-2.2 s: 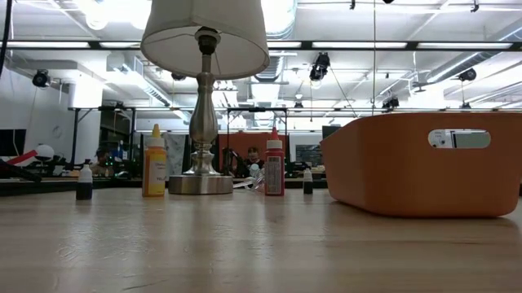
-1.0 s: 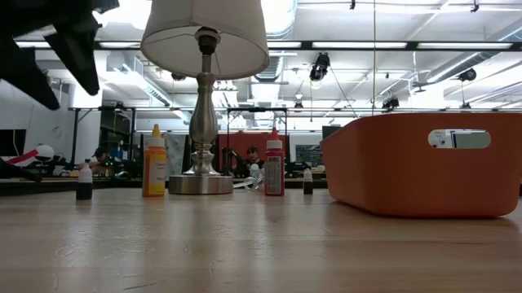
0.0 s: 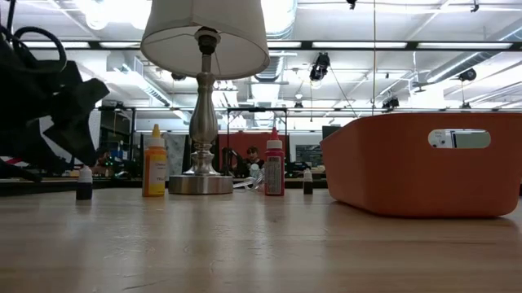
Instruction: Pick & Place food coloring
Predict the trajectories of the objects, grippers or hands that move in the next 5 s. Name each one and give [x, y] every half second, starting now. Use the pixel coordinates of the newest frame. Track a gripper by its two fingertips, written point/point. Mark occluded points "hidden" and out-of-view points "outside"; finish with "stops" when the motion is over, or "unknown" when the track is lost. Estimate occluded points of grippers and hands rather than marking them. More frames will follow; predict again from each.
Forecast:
robot's left gripper: [69, 164]/[97, 158] [69, 176]/[95, 171] [70, 185]/[91, 185] [71, 194]/[92, 193] [74, 191]/[97, 190] [77, 190]/[102, 189] [83, 189]/[109, 186] [86, 189]/[112, 186] [87, 189]/[113, 185] [91, 190]/[115, 187] [91, 192]/[111, 190]

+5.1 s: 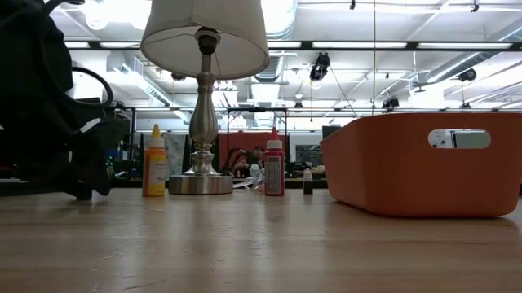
small blue food coloring bottle: [85, 183] [85, 183] hidden hidden hidden hidden hidden hidden hidden [89, 83] [76, 157]
robot's left gripper: [92, 193]/[111, 190] [96, 193]/[104, 191] [112, 163]/[117, 162] [158, 44]/[160, 38] outside outside outside outside outside [92, 106]/[86, 101] [74, 174]/[67, 173]

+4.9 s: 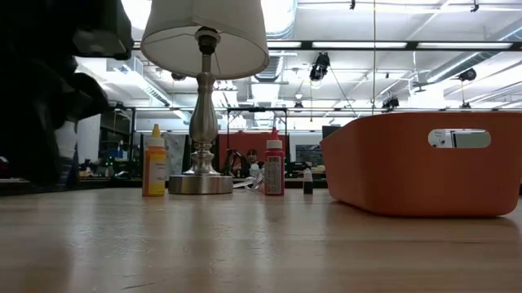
small blue food coloring bottle: [64, 155] [124, 162] [183, 169] [228, 181] [230, 189] stops
robot's left gripper: [73, 174]/[66, 174] [135, 143]/[130, 140] [206, 154]/[204, 152] [238, 195]/[238, 196] [246, 196]/[249, 197] [223, 170]/[225, 168] [192, 62]/[190, 39] outside outside outside outside
robot's right gripper: outside outside outside outside outside outside outside outside [277, 45]/[273, 64] [230, 110]/[229, 119] [229, 153]/[227, 156]

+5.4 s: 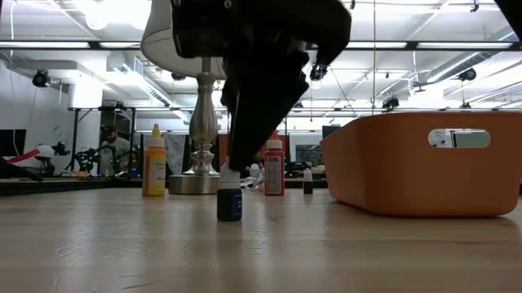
small blue food coloring bottle: [230, 189] [230, 189] [230, 189] [229, 189] [238, 148] [263, 47] [329, 11] [380, 55] hidden hidden hidden
robot's right gripper: [236, 168]/[233, 169] [224, 166]/[222, 167] [233, 183]/[231, 183] [230, 181]/[229, 181] [230, 163]/[230, 164] [259, 39]/[259, 46] [334, 1]/[332, 6] [380, 56]/[378, 58] [405, 128]/[403, 128] [407, 155]/[406, 155] [409, 180]/[407, 179]

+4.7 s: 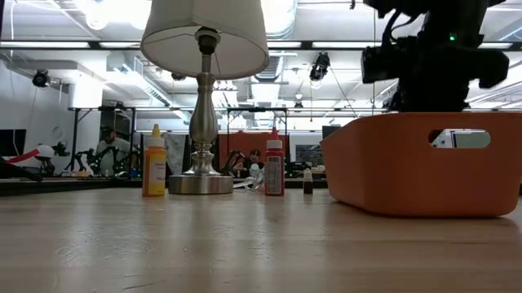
robot's right gripper: [408, 163]/[406, 163] [408, 178]/[406, 177] [415, 179]/[412, 178] [413, 165]/[409, 164] [401, 84]/[399, 95] [399, 18]/[394, 38] [398, 26]/[393, 43] stops

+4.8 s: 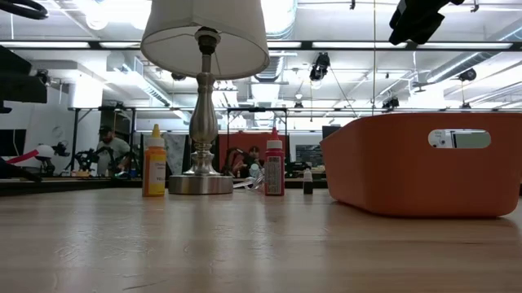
small red food coloring bottle: hidden hidden hidden hidden hidden [154, 97] [240, 110] [246, 151] [242, 191] stops
robot's left gripper: outside outside outside outside outside [164, 90]/[167, 87] [260, 107]/[265, 104] [256, 150]/[260, 149] [253, 172]/[260, 174] [246, 159]/[254, 160] [186, 122]/[200, 122]

